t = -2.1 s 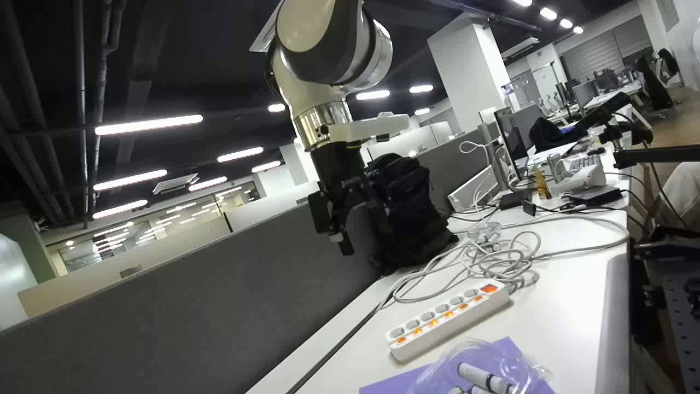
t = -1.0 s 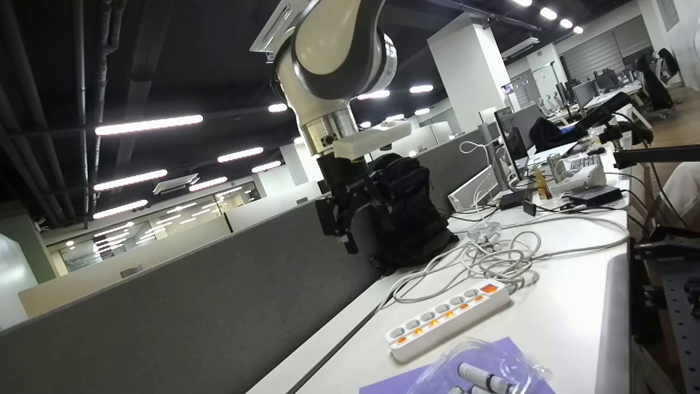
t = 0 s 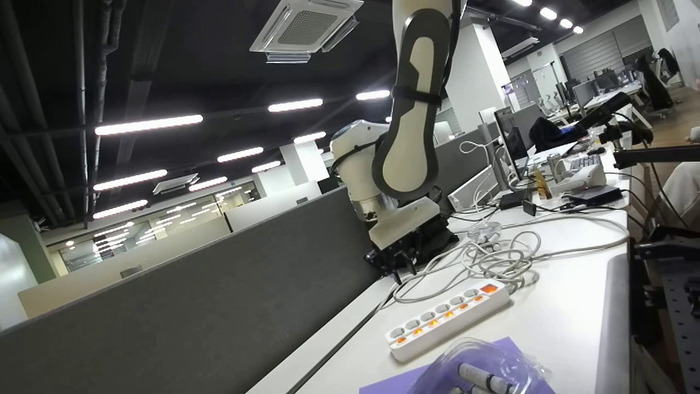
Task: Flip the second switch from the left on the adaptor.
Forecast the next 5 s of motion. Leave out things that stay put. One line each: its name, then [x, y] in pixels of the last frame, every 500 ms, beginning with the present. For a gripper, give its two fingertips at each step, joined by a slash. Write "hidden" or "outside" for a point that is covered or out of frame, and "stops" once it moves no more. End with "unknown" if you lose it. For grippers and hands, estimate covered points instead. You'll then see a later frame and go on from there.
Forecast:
gripper: [411, 271]/[397, 281] [399, 302]/[398, 303] [402, 306]/[402, 306] [416, 311]/[416, 312] [428, 315]/[427, 315] [425, 319]/[424, 319] [419, 321]/[419, 321] [413, 323]/[412, 324] stops

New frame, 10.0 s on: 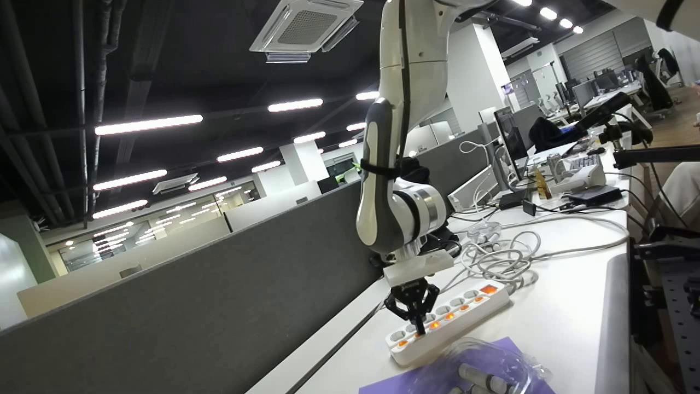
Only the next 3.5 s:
gripper: [421, 331]/[421, 331] [430, 326]/[429, 326] [433, 326]/[432, 326] [442, 318]/[442, 318] [439, 314]/[439, 314] [436, 315]/[436, 315] stops

